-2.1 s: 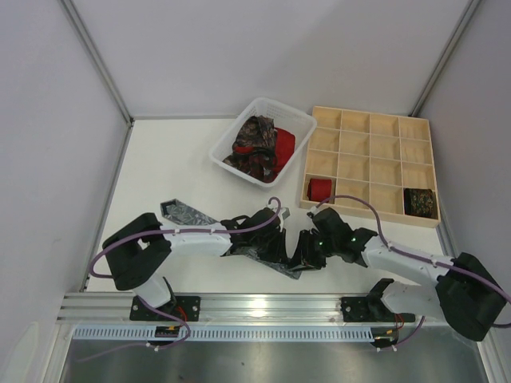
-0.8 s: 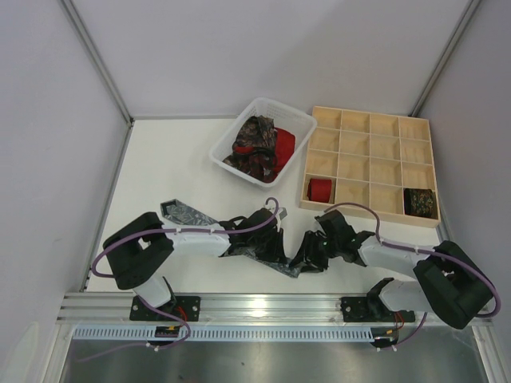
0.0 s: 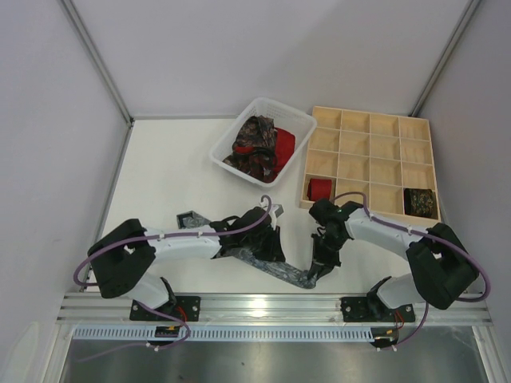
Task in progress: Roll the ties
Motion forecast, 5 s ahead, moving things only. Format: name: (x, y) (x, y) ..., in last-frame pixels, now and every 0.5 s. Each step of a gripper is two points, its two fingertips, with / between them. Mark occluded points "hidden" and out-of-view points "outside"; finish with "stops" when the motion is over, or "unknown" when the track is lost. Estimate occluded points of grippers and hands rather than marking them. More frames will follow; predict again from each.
robot's left gripper: (283, 259)/(285, 260) (293, 271)/(294, 271) (303, 278)/(304, 278) (305, 282)/(306, 282) (303, 283)/(304, 283) (298, 281)/(298, 281) (287, 274)/(288, 275) (278, 271)/(278, 271) (266, 266)/(266, 266) (263, 264)/(264, 264) (257, 262)/(257, 262)
robot's right gripper: (312, 278)/(312, 278) (320, 279)/(321, 279) (314, 284)/(315, 284) (307, 285)/(314, 286) (301, 283)/(312, 285) (306, 286)/(306, 286) (301, 285)/(304, 285) (294, 282)/(303, 284) (288, 282)/(298, 284) (278, 275)/(290, 279) (271, 276)/(283, 279)

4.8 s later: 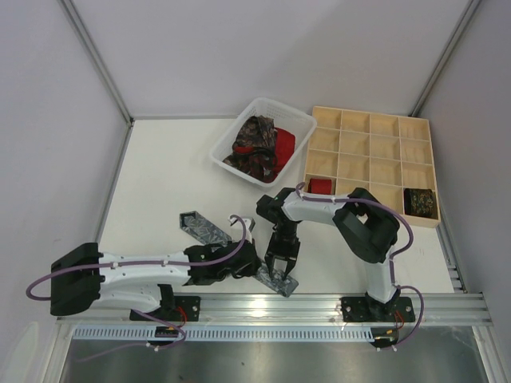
robot's left gripper: (259, 262)/(260, 263) (255, 260)/(255, 260) (252, 260)/(253, 260) (257, 270)/(257, 270) (266, 280)/(266, 280) (269, 273)/(269, 273) (289, 290)/(289, 290) (291, 283)/(291, 283) (288, 284)/(288, 284) (284, 284)/(284, 284) (281, 284)/(281, 284)
robot's right gripper: (272, 276)/(284, 279) (267, 274)/(281, 277) (267, 269)/(281, 273) (292, 242)/(302, 244) (301, 246)/(308, 246) (309, 246)/(315, 246) (305, 247)/(305, 247) (299, 260)/(299, 260) (297, 255)/(297, 255) (289, 259)/(289, 259) (290, 250)/(290, 250)

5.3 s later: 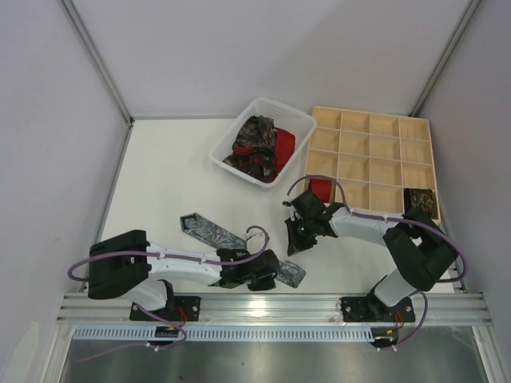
grey patterned tie: (241, 250) (240, 250) (240, 251) (240, 251) (240, 251) (240, 252) (240, 254) (240, 255) (240, 255) (249, 251) (260, 238)
robot's left gripper: (274, 285)/(274, 285) (278, 283)/(278, 283) (264, 278)/(264, 278) (284, 259)/(284, 259) (287, 263)/(287, 263) (282, 269)/(282, 269) (278, 272)/(278, 272) (275, 271)/(275, 271) (260, 268)/(260, 268) (265, 271)/(265, 271) (274, 250)/(274, 250)
robot's right gripper: (289, 253)/(289, 253) (283, 261)/(283, 261) (294, 240)/(307, 238) (297, 274)/(311, 283) (294, 275)/(307, 285) (287, 276)/(300, 286) (281, 274)/(294, 283) (282, 281)/(296, 290) (292, 267)/(309, 277) (300, 267)/(320, 274) (315, 249)/(336, 261)

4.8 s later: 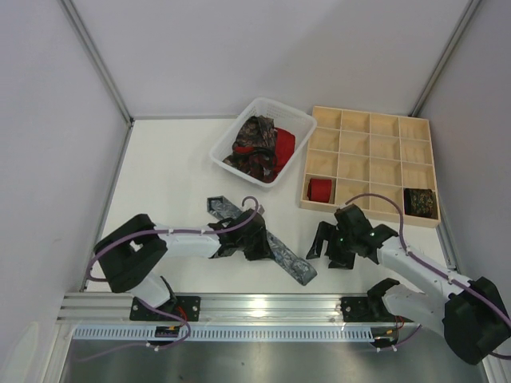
grey patterned tie: (259, 240) (260, 234) (259, 229) (252, 232) (241, 248) (240, 249) (240, 249) (238, 250) (229, 249) (220, 246) (214, 244)
robot's left gripper: (273, 257)/(273, 257) (264, 250)/(264, 250) (256, 212)/(256, 212) (240, 221)/(240, 221) (233, 239)/(235, 239) (279, 246)/(280, 246) (286, 249)/(287, 249) (287, 252)/(287, 252) (280, 256)/(280, 256) (261, 250)/(261, 250) (257, 250)/(258, 250)
robot's right gripper: (307, 257)/(328, 265) (318, 247)/(337, 258) (316, 249)/(331, 256) (313, 254)/(330, 261) (300, 253)/(316, 264) (296, 253)/(311, 264) (291, 255)/(304, 264) (292, 251)/(297, 253) (279, 258)/(292, 258) (270, 255)/(284, 256) (261, 247)/(275, 248)

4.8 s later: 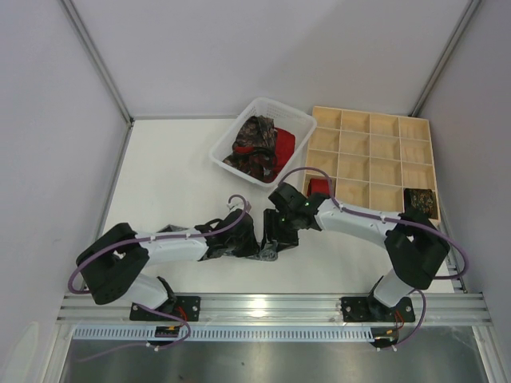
grey patterned tie: (215, 244) (211, 244) (210, 243) (212, 243) (212, 243) (238, 249) (249, 256) stops
robot's left gripper: (260, 250)/(260, 250) (246, 250)/(250, 250) (225, 238)/(229, 237) (216, 244)/(219, 243) (219, 244)/(221, 244) (257, 243)/(257, 243) (295, 249)/(295, 249) (303, 256)/(303, 256) (301, 257)/(301, 257) stops
robot's right gripper: (263, 248)/(277, 250) (262, 249)/(276, 250) (262, 250)/(282, 253) (260, 249)/(277, 256) (267, 249)/(270, 251) (295, 249)/(297, 249) (311, 259)/(313, 259) (309, 262)/(311, 262) (307, 262)/(309, 262) (306, 259)/(308, 259) (304, 257)/(307, 257)

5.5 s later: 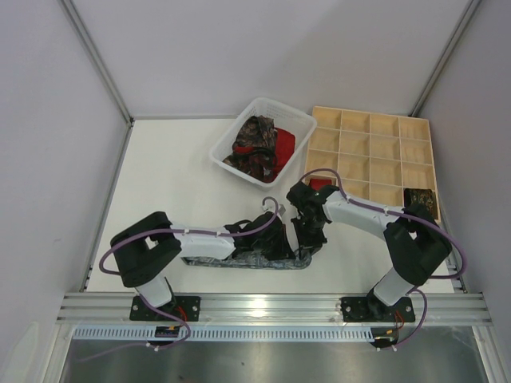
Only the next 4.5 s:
grey patterned tie: (246, 259) (248, 259) (248, 259) (245, 259) (241, 258) (235, 258) (232, 258) stops
robot's left gripper: (294, 257)/(294, 257) (295, 259)/(295, 259) (297, 257)/(297, 257) (292, 257)/(292, 257) (281, 252)/(281, 252) (264, 258)/(264, 258) (259, 257)/(259, 257) (249, 253)/(249, 253) (249, 247)/(249, 247) (249, 229)/(249, 229)
robot's right gripper: (303, 258)/(306, 257) (295, 258)/(313, 256) (298, 258)/(316, 256) (298, 258)/(306, 257) (296, 255)/(298, 254) (283, 257)/(285, 256) (267, 258)/(279, 256) (253, 258)/(267, 258) (253, 252)/(266, 253) (254, 241)/(267, 241)

